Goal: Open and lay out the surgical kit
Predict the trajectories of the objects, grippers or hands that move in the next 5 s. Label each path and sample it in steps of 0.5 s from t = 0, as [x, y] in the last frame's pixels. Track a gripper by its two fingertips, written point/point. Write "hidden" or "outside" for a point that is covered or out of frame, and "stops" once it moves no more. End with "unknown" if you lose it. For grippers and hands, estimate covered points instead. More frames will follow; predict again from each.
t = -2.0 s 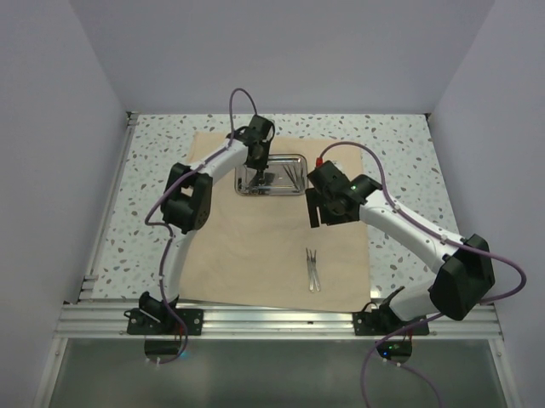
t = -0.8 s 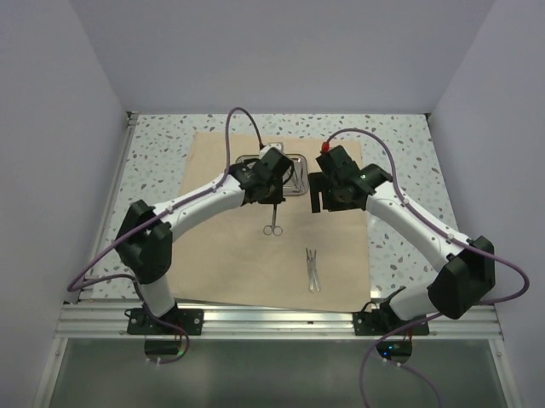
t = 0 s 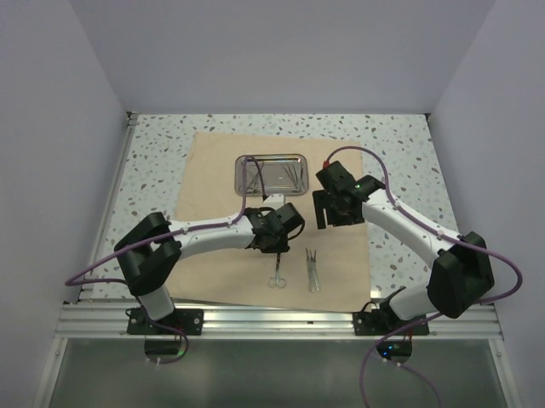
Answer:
ring-handled steel forceps: [255, 179] hidden [255, 179] [255, 179] [255, 179] [253, 180] [252, 186] [257, 210] [267, 256] [270, 266] [270, 267]
robot's left gripper: [274, 248]/[283, 247] [277, 198]/[291, 197] [258, 168]/[271, 170] [252, 165]/[264, 167] [255, 169]/[261, 170] [253, 170]/[254, 170] [250, 173]/[251, 173] [260, 194]/[261, 194] [269, 241]/[270, 241] [270, 245]/[285, 246] [260, 187]/[273, 187]
robot's right gripper: [323, 226]/[347, 222] [328, 219]/[351, 217] [329, 217]/[353, 217] [328, 217]/[352, 217] [326, 214]/[351, 215] [327, 215]/[351, 215] [327, 217]/[351, 217] [323, 216]/[347, 214] [318, 217]/[340, 214] [317, 216]/[339, 212] [321, 211]/[344, 208]

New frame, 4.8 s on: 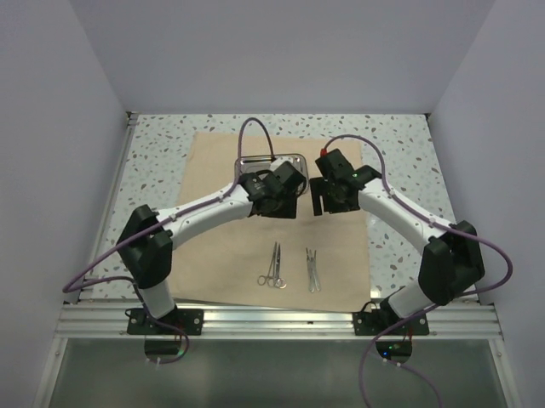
long steel scissors: hidden [251, 180] [251, 180] [250, 180] [249, 178] [248, 176] [251, 183] [258, 204] [266, 224] [267, 250] [271, 270]
robot's left gripper: [276, 212]/[290, 213] [247, 169]/[259, 168] [239, 173]/[250, 173] [238, 172]/[248, 171] [245, 164]/[254, 162] [248, 162]/[248, 162] [252, 161]/[252, 161] [252, 156]/[252, 156] [269, 202]/[269, 202] [275, 245]/[276, 245] [271, 231]/[285, 231]
robot's right gripper: [319, 212]/[342, 209] [326, 210]/[349, 207] [326, 206]/[350, 204] [323, 199]/[347, 196] [325, 197]/[348, 194] [325, 197]/[348, 194] [325, 196]/[348, 194] [326, 200]/[349, 198] [325, 199]/[349, 198] [331, 205]/[354, 205] [327, 202]/[351, 201]

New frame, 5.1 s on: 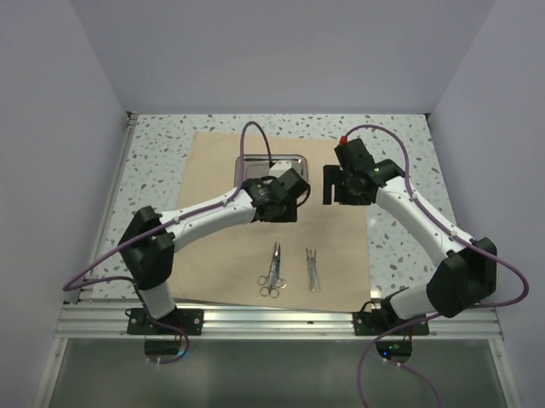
thin steel tweezers: hidden hidden [290, 176] [290, 176] [288, 176] [273, 176] [237, 198] [221, 241] [223, 246] stops
robot's left gripper: [277, 216]/[290, 216] [279, 178]/[289, 179] [284, 175]/[294, 175] [288, 174]/[295, 174] [285, 175]/[285, 175] [272, 171]/[272, 171] [235, 198]/[235, 198] [220, 238]/[221, 238] [225, 218]/[236, 218] [278, 159]/[290, 161] [292, 167]/[301, 168]
robot's right gripper: [327, 202]/[350, 202] [341, 218]/[365, 221] [341, 226]/[366, 228] [340, 225]/[365, 226] [340, 224]/[364, 225] [338, 222]/[363, 223] [334, 220]/[358, 220] [332, 219]/[356, 219] [335, 220]/[358, 221] [341, 219]/[366, 219] [354, 231]/[380, 234]

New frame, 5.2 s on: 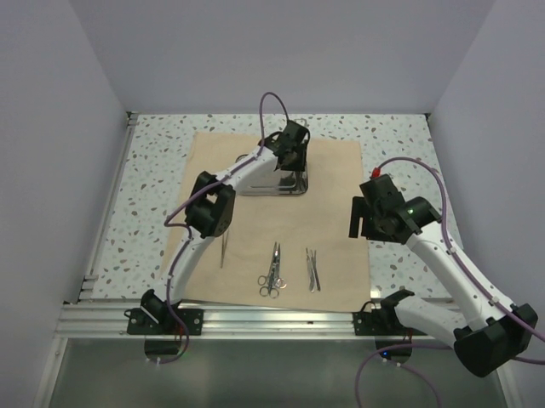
flat steel tweezers: [296, 175] [292, 175] [288, 175] [289, 177] hidden hidden hidden [282, 178] [272, 177] hidden [267, 176]
flat steel tweezers: [301, 176] [295, 176] [290, 177] [290, 178] hidden hidden [292, 179] stops
robot's left gripper: [294, 169]/[303, 169] [299, 171]/[303, 171] [270, 152]/[279, 152] [265, 172]/[275, 173] [283, 188]/[292, 190] [287, 181]/[295, 184] [282, 183]/[285, 184] [279, 183]/[279, 183] [255, 176]/[255, 176] [252, 172]/[265, 177] [267, 174]/[277, 179]
robot's right gripper: [354, 233]/[380, 236] [357, 234]/[384, 237] [355, 232]/[381, 235] [350, 229]/[376, 231] [350, 229]/[376, 231] [350, 229]/[376, 231] [350, 229]/[376, 231] [350, 230]/[376, 232] [348, 228]/[373, 230] [344, 227]/[369, 228] [350, 231]/[376, 233]

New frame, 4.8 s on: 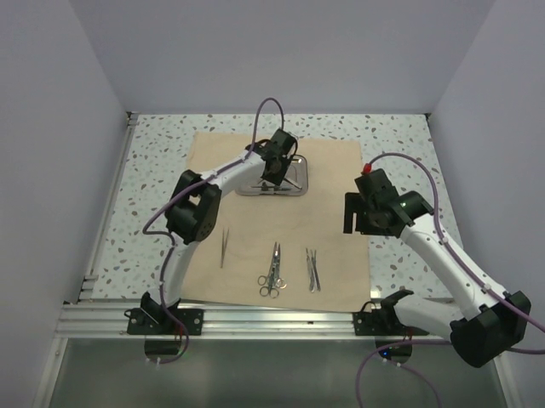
flat steel tweezers: [267, 176] [267, 175] [268, 174] [249, 170] [227, 197] [216, 244] [216, 250] stops
robot's left gripper: [264, 176]/[275, 181] [262, 168]/[272, 171] [269, 170]/[270, 170] [246, 164]/[247, 165] [214, 203]/[215, 203] [216, 245]/[218, 245] [232, 208]/[239, 208] [261, 175]/[276, 174] [274, 162]/[290, 161] [291, 169]/[295, 169] [286, 170]/[286, 170]
robot's right gripper: [348, 229]/[373, 230] [347, 227]/[373, 229] [343, 220]/[369, 222] [339, 221]/[364, 223] [331, 217]/[355, 217] [330, 221]/[354, 221] [334, 227]/[357, 227] [341, 229]/[365, 231] [346, 237]/[371, 239] stops

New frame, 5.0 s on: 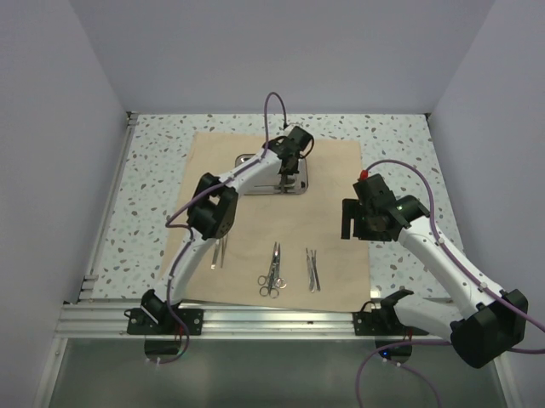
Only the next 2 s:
flat steel tweezers: [284, 178] [244, 179] [213, 234] [206, 243] [206, 243]
robot's left gripper: [285, 170]/[285, 170] [245, 168]/[245, 168] [216, 222]/[216, 222] [208, 221]/[224, 222] [196, 205]/[214, 205]
robot's right gripper: [344, 236]/[369, 237] [340, 233]/[365, 234] [336, 231]/[360, 231] [338, 230]/[362, 231] [343, 208]/[372, 212]

